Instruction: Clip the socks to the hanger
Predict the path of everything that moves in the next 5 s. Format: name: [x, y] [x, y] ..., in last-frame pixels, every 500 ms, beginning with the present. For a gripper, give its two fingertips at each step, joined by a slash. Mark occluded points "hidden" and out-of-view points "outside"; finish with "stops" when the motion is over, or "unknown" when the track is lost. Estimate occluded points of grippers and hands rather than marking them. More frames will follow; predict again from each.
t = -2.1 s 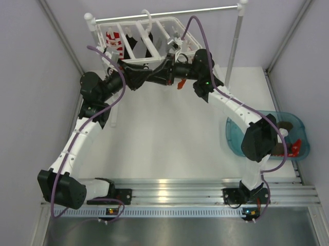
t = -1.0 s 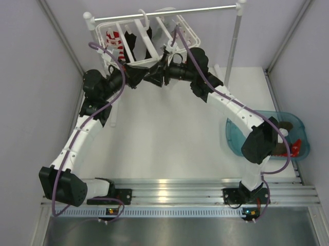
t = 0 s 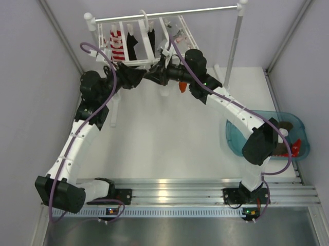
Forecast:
white plastic clip hanger: [147, 39] [150, 39] [150, 39] [150, 39] [150, 39] [152, 39] [153, 40] [155, 40] stops
white sock: [164, 87] [165, 87] [162, 86] [162, 88] hidden hidden [169, 84] [170, 85] [170, 85] stops
robot's right gripper: [144, 75]/[144, 74] [143, 75]/[144, 74] [142, 75]/[143, 74] [142, 76]/[143, 74] [150, 86]/[156, 72] [147, 82]/[152, 70] [185, 100]/[191, 86] [258, 123]/[268, 118] [277, 132]/[286, 132] [280, 133]/[288, 135] [280, 136]/[280, 136]

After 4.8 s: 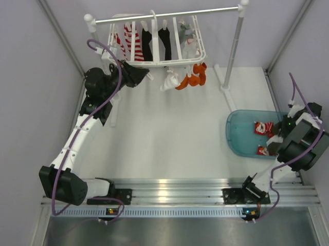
white plastic clip hanger: [156, 40] [156, 40] [156, 40] [156, 40] [157, 40] [159, 41] [163, 41] stops
white sock: [277, 138] [283, 127] [262, 130] [241, 117] [208, 102] [180, 95] [172, 87] [164, 80] [163, 81] stops
white sock: [170, 82] [171, 83] [171, 84] [171, 85] [172, 87] [174, 85] [176, 79] [178, 74] stops
robot's right gripper: [280, 136]/[282, 136] [288, 123]/[288, 123] [275, 119]/[275, 119] [249, 112]/[250, 111] [208, 98]/[208, 98] [178, 97]/[178, 96] [167, 87]/[168, 86] [167, 79]/[167, 79] [165, 81]/[165, 80] stops

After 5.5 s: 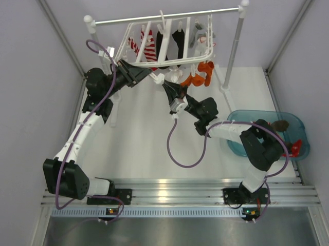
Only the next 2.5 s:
white sock: [159, 80] [158, 80] [157, 79] [158, 80] [169, 81] [177, 81]
white sock: [175, 75] [174, 74] [174, 74] [177, 77] [188, 78] [192, 76]
robot's left gripper: [150, 70]/[151, 69] [150, 71]/[152, 70] [150, 71]/[152, 70] [140, 81]/[150, 80] [125, 100]/[141, 100] [112, 118]/[130, 119]
robot's right gripper: [161, 80]/[161, 80] [158, 79]/[158, 79] [157, 79]/[158, 78] [158, 82]/[161, 79] [177, 97]/[192, 81] [209, 117]/[227, 102]

